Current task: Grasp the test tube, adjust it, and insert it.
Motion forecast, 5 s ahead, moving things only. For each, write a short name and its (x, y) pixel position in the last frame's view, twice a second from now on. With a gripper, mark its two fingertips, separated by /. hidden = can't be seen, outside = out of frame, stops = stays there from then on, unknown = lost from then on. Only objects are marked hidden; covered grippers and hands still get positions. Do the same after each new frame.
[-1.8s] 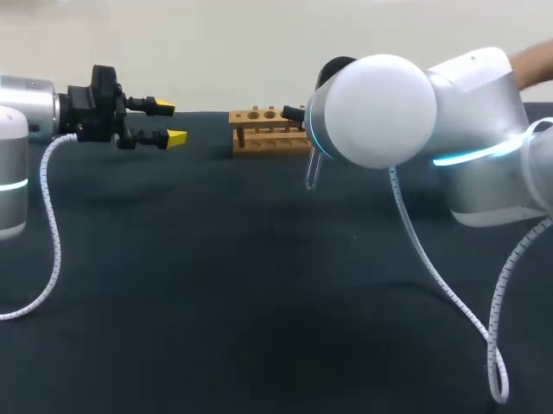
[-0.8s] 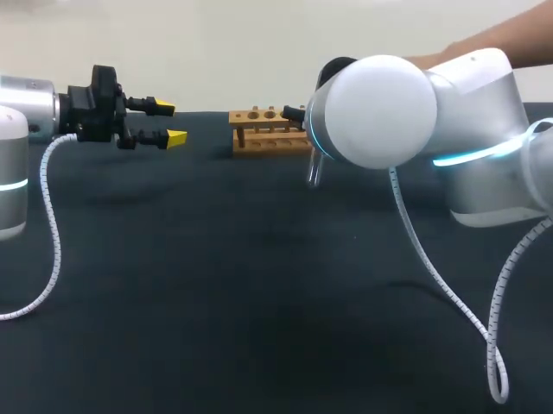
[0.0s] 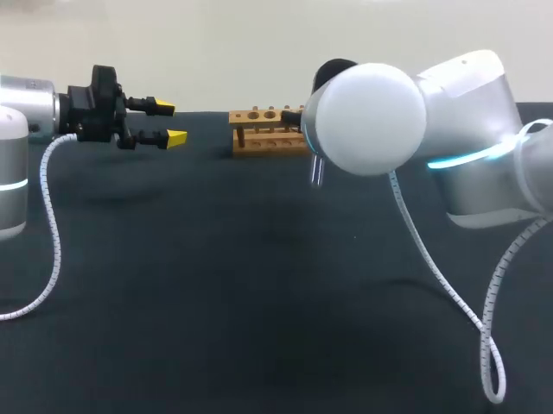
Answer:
clear glass test tube: (322, 132) (314, 136) (305, 141) (309, 143) (311, 148) (310, 147) (308, 145) (309, 139) (316, 131) (321, 131) (322, 132)
robot's right gripper: (315, 125)/(327, 127) (302, 131)/(313, 132) (299, 135)/(310, 135) (302, 138)/(313, 138) (304, 142)/(314, 142) (304, 144)/(314, 145) (301, 144)/(312, 146) (304, 134)/(315, 136) (312, 125)/(323, 128) (316, 122)/(328, 125) (317, 123)/(329, 126)

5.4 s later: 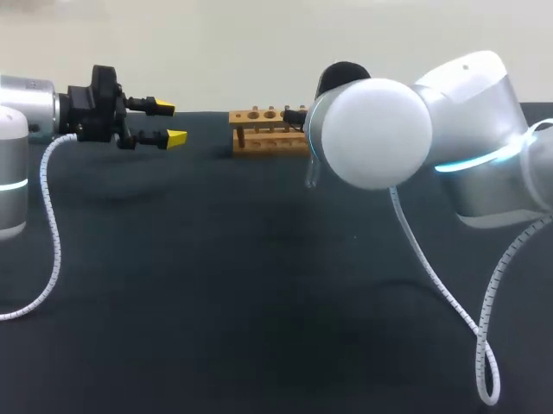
clear glass test tube: (323, 132) hidden hidden (328, 67) (323, 60) (324, 64) (325, 68) (324, 79) (322, 91) (321, 97) (319, 103)
robot's right gripper: (317, 123)/(329, 126) (322, 106)/(334, 108) (320, 80)/(332, 81) (318, 57)/(330, 59) (316, 52)/(328, 53) (320, 55)/(331, 56) (319, 59)/(330, 60) (318, 68)/(329, 69) (315, 80)/(326, 80) (315, 87)/(326, 88) (310, 90)/(330, 91)

